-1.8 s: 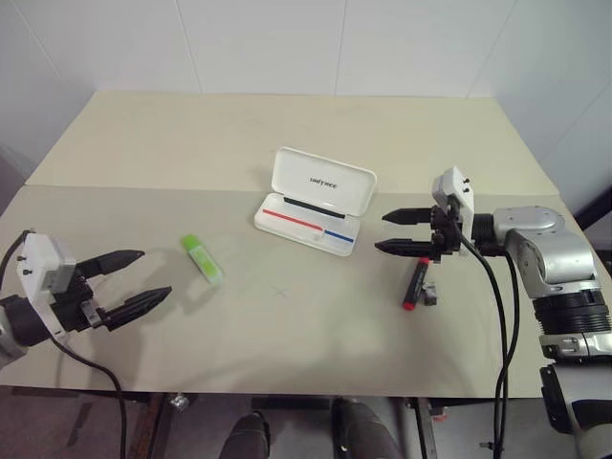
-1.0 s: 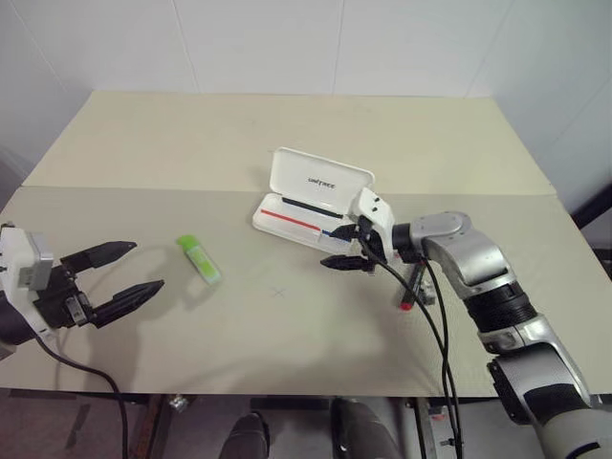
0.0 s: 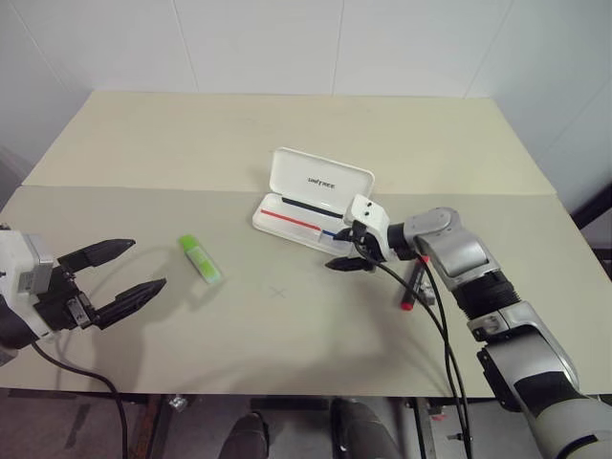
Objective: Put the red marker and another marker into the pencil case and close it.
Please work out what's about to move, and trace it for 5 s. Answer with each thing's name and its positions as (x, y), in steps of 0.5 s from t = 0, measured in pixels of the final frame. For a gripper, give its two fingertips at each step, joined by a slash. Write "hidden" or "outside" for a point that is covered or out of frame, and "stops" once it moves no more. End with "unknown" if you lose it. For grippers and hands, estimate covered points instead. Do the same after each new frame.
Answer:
white pencil case: (315, 202) (306, 203) (298, 240) (295, 264) stops
left gripper: (135, 242)/(166, 280) (142, 243)/(172, 282) (154, 243)/(182, 283) (163, 244)/(189, 283) (172, 242)/(196, 282) (182, 241)/(204, 282) (192, 243)/(213, 283) (204, 243)/(223, 283) (214, 241)/(230, 281) stops
right gripper: (333, 237)/(325, 265) (327, 247)/(322, 261) (330, 284)/(328, 292) (332, 298)/(334, 315) (333, 288)/(338, 322) (354, 260)/(353, 296) (386, 235)/(373, 265) (410, 236)/(389, 261) (425, 242)/(401, 266) (430, 246)/(408, 271) (431, 249)/(411, 273)

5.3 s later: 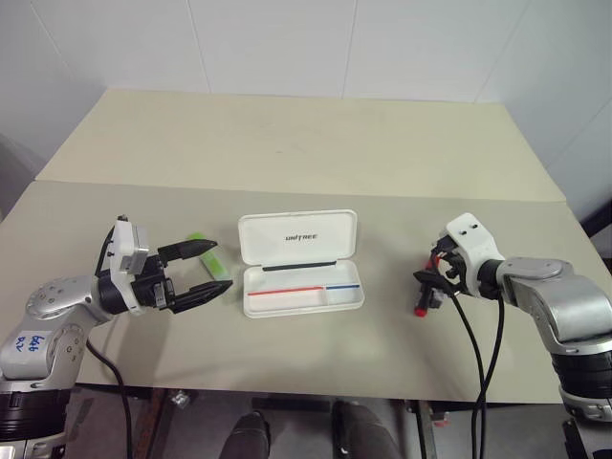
red and black marker: (427, 285) (409, 279) (380, 273) (333, 276) (301, 271) stops
small grey eraser: (437, 296) hidden hidden hidden hidden hidden hidden (452, 286) stops
left gripper: (217, 244)/(232, 282) (218, 245)/(233, 284) (217, 246)/(233, 285) (214, 248)/(230, 288) (213, 254)/(228, 296) (209, 252)/(228, 292) (198, 245)/(225, 275) (177, 240)/(216, 248) (172, 241)/(209, 232) (194, 241)/(229, 236) (197, 242)/(219, 239)
right gripper: (432, 251)/(413, 274) (402, 253)/(389, 267) (365, 255)/(358, 264) (312, 262)/(308, 276) (280, 261)/(280, 278) (281, 252)/(282, 285) (303, 244)/(305, 284) (347, 231)/(348, 273) (364, 223)/(363, 264) (365, 218)/(361, 258) (368, 214)/(362, 253)

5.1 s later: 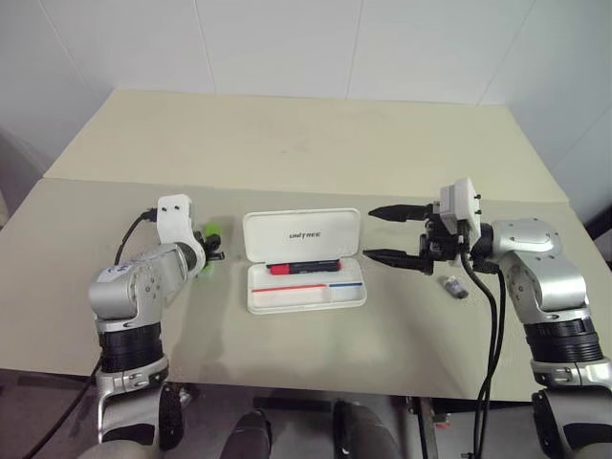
green highlighter: (209, 251) (238, 230) (272, 257) (278, 296) (284, 293) (291, 289) (293, 289) (292, 293) stops
left gripper: (198, 242)/(217, 240) (239, 216)/(254, 226) (284, 241)/(293, 262) (290, 283)/(295, 303) (294, 281)/(299, 299) (301, 276)/(306, 294) (304, 272)/(309, 295) (305, 266)/(313, 300) (310, 241)/(317, 284) (287, 233)/(291, 285) (249, 234)/(252, 288)
right gripper: (368, 213)/(362, 252) (383, 217)/(377, 255) (394, 229)/(388, 266) (400, 248)/(397, 287) (404, 257)/(400, 297) (403, 258)/(399, 297) (402, 256)/(398, 295) (403, 254)/(397, 292) (416, 250)/(404, 283) (442, 259)/(428, 286) (451, 270)/(440, 285)

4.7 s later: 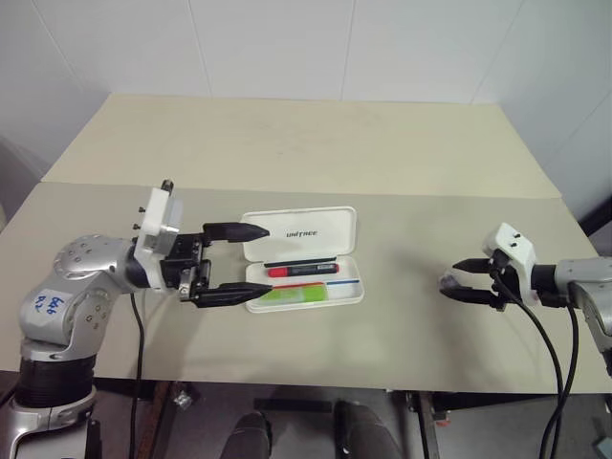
white pencil case: (298, 262) (298, 262) (298, 262) (298, 262) (298, 262) (298, 262) (298, 262) (298, 262) (298, 262) (297, 263) (300, 280)
small grey eraser: (452, 286) (448, 280) (381, 269) (341, 273) (338, 287) (341, 293) stops
left gripper: (270, 233)/(273, 288) (235, 234)/(238, 289) (211, 243)/(216, 297) (198, 248)/(204, 301) (194, 249)/(202, 302) (193, 241)/(203, 294) (187, 224)/(200, 259) (182, 211)/(186, 220) (219, 209)/(220, 212) (251, 220)/(251, 225) (264, 253)/(264, 257)
right gripper: (452, 266)/(439, 291) (449, 273)/(441, 281) (382, 261)/(375, 273) (341, 265)/(338, 278) (332, 268)/(334, 295) (333, 256)/(336, 294) (348, 241)/(350, 280) (364, 234)/(362, 272) (369, 233)/(366, 272) (385, 238)/(381, 275) (398, 238)/(394, 275)

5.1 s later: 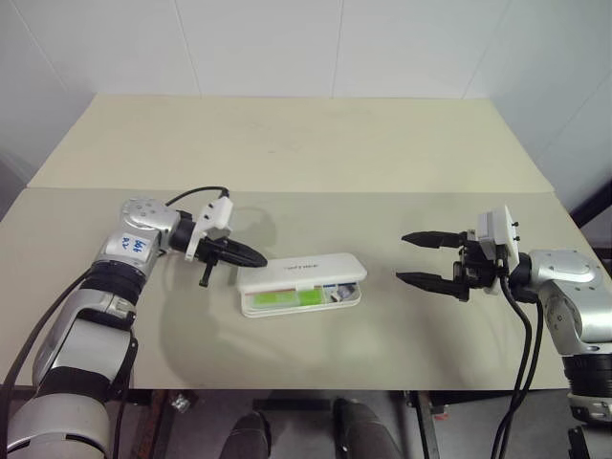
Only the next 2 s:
left gripper: (266, 260)/(266, 264) (275, 277)/(275, 281) (278, 278)/(278, 282) (274, 245)/(274, 249) (239, 235)/(242, 267)
right gripper: (401, 238)/(396, 274) (400, 236)/(394, 273) (406, 229)/(405, 266) (404, 221)/(403, 258) (402, 208)/(399, 243)

